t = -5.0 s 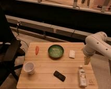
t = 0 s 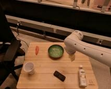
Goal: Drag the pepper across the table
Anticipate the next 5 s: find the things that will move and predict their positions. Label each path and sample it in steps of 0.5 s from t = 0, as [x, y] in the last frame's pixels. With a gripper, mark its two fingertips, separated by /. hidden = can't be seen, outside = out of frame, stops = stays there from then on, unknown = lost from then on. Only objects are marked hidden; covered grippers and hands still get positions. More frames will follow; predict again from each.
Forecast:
robot's right gripper: [72, 60]/[65, 49] [68, 60]/[60, 50] [64, 59]/[56, 49] [61, 58]/[52, 49] [58, 58]/[49, 49] [57, 57]/[47, 49] [54, 56]/[44, 49] [52, 56]/[42, 49] [50, 55]/[39, 50] [48, 55]/[38, 50] [47, 55]/[36, 51]

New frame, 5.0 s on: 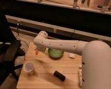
robot's right gripper: [47, 55]/[36, 51] [45, 55]/[34, 51] [43, 55]/[33, 52] [42, 55]/[32, 52] [42, 55]/[32, 52] stops

